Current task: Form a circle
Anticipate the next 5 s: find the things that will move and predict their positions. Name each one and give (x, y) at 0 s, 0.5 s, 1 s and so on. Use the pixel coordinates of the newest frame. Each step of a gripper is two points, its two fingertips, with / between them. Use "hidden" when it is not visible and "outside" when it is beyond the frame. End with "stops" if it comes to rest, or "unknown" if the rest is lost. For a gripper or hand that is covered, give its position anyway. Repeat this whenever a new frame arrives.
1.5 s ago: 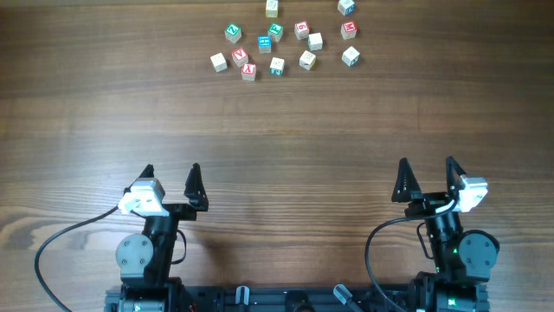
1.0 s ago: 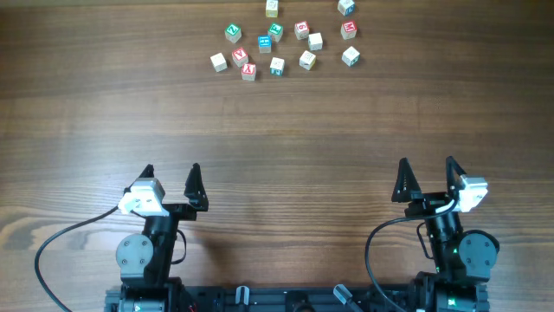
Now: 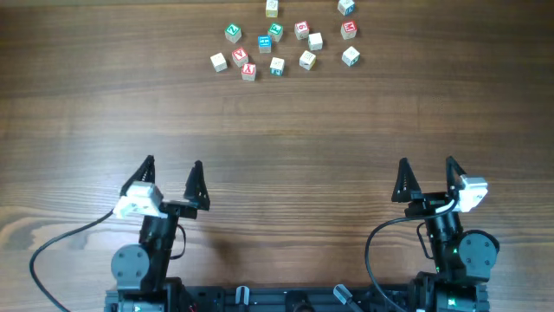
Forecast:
robot's left gripper: (152, 157)/(197, 161) (116, 54)/(173, 58) (214, 14)/(254, 13) (225, 45)/(261, 42) (223, 42)/(256, 42) (241, 46)/(264, 53) (236, 43)/(260, 51) (239, 49)/(253, 53) (238, 43)/(248, 45) (223, 100)/(236, 103) (256, 143)/(267, 143)

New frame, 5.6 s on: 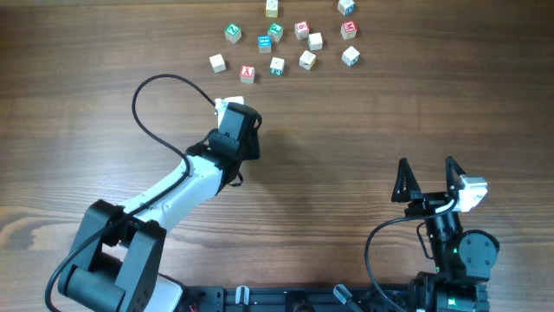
red V letter block: hidden (240, 156) hidden hidden hidden hidden hidden (248, 131) stops
robot's left gripper: (234, 136)/(249, 135) (216, 142)/(256, 140) (207, 126)/(251, 120) (235, 161)/(260, 158) (250, 135)/(264, 132) (241, 135)/(257, 119) (199, 144)/(238, 122) (178, 178)/(221, 160) stops
robot's right gripper: (403, 160)/(446, 157) (403, 159)/(446, 157) (403, 159)/(446, 157) (403, 159)/(446, 157) (403, 159)/(446, 157) (403, 159)/(446, 157) (403, 159)/(446, 157) (408, 156)/(443, 155) (418, 117)/(437, 123) (315, 40)/(344, 43) (295, 25)/(328, 24)

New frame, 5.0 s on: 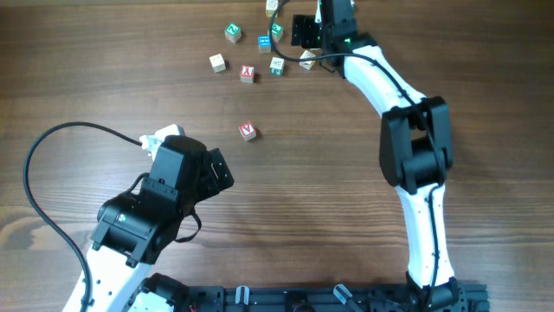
plain-topped wooden block: hidden hidden hidden (315, 32) (291, 84) (275, 127) (272, 135) stops
robot's left gripper: (178, 178)/(222, 160) (178, 178)/(222, 161) (178, 178)/(222, 160) (178, 178)/(222, 160) (178, 178)/(222, 161) (178, 178)/(222, 161) (178, 178)/(222, 161) (178, 178)/(222, 161) (173, 119)/(215, 96) (201, 62)/(239, 49) (229, 79)/(261, 77)
robot's right gripper: (295, 25)/(328, 24) (305, 33)/(325, 33) (308, 36)/(321, 36) (312, 28)/(322, 27) (269, 127)/(277, 124) (262, 132)/(279, 128) (264, 101)/(298, 92) (278, 65)/(319, 64) (293, 70)/(333, 75) (363, 63)/(400, 80) (361, 78)/(396, 93)

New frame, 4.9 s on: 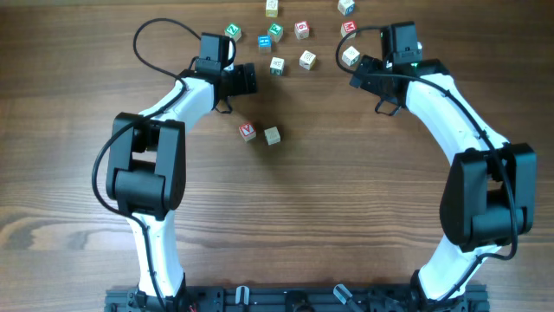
robot's left gripper: (225, 81)/(256, 77) (240, 72)/(269, 73) (243, 83)/(249, 83) (220, 137)/(227, 137) (254, 171)/(260, 171) (242, 162)/(253, 162) (239, 155)/(259, 156) (245, 153)/(255, 153) (247, 146)/(258, 147) (238, 144)/(256, 145) (192, 142)/(235, 139)
robot's right gripper: (361, 75)/(397, 91) (360, 78)/(396, 93) (360, 78)/(396, 93) (353, 95)/(388, 110) (323, 105)/(360, 116) (323, 104)/(359, 116) (330, 118)/(344, 122) (330, 121)/(333, 122) (328, 119)/(335, 121) (326, 118)/(337, 122) (306, 129)/(307, 129)

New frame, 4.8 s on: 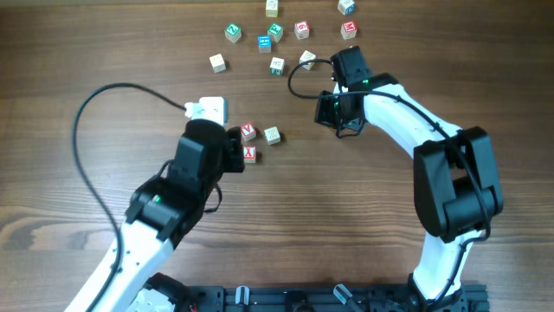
robot's left gripper: (219, 130)/(237, 131) (191, 146)/(237, 142) stops
robot's right gripper: (322, 120)/(322, 120) (294, 123)/(294, 123) (281, 130)/(281, 130) (277, 135)/(277, 135) (275, 137)/(275, 137) (277, 136)/(278, 136) (276, 135)/(277, 135) (274, 134)/(274, 135) stops

